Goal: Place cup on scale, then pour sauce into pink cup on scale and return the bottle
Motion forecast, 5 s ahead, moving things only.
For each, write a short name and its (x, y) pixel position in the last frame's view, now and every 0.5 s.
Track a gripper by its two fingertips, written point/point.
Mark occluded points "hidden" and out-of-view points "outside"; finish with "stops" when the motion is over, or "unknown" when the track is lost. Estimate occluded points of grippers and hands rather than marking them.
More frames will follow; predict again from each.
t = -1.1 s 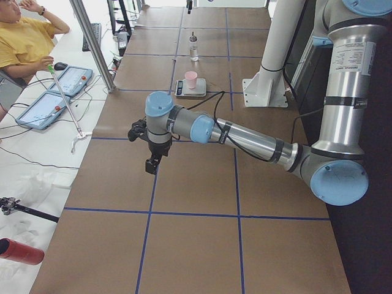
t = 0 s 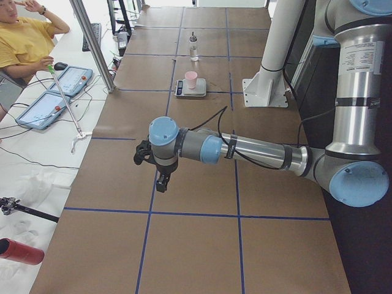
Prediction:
robot's left gripper: (165, 185)/(174, 166) (161, 219)/(168, 196) (151, 224)/(159, 202) (157, 222)/(163, 199) (157, 211)/(161, 188) (165, 218)/(170, 195) (169, 220)/(174, 198) (167, 215)/(172, 193) (166, 215)/(171, 193) (167, 217)/(172, 195) (167, 218)/(173, 195)
robot's right gripper: (195, 5)/(194, 0) (195, 6)/(194, 1) (195, 8)/(194, 3) (194, 9)/(195, 4) (194, 10)/(194, 6) stops

